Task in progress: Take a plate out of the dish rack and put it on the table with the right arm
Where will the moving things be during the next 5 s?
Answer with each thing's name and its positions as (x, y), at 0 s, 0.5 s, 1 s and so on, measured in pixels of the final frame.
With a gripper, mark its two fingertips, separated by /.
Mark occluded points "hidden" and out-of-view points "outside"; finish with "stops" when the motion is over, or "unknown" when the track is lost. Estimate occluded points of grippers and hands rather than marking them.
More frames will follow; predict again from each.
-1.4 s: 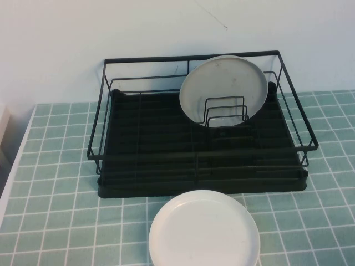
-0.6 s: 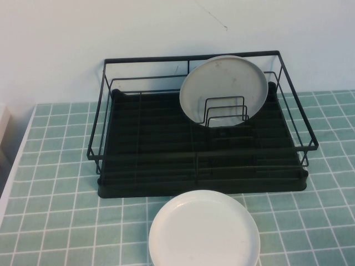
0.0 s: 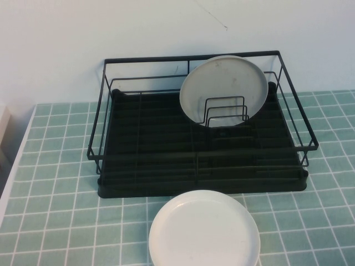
gray plate: (224, 91) (224, 91) (224, 91) (224, 91) (223, 91) (223, 90) (222, 89) (232, 80) (284, 35) (269, 85) (238, 157)
robot's right gripper: outside outside outside outside (305, 45)/(308, 37) (246, 63)/(253, 40) (239, 75)/(249, 56) (244, 55)/(246, 50) outside (337, 161)/(341, 158) (268, 185)/(271, 185)

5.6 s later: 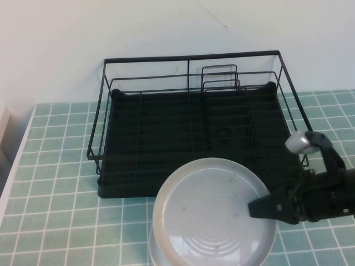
gray plate: (215, 216) (200, 224) (201, 227) (202, 231) (203, 235) stops
robot's right gripper: (254, 209)/(257, 208) (237, 213)/(240, 210) (236, 214)/(239, 210) (229, 223)/(244, 205) (245, 222)/(253, 202) (265, 172)/(266, 171) (344, 193)/(344, 193) outside outside outside outside

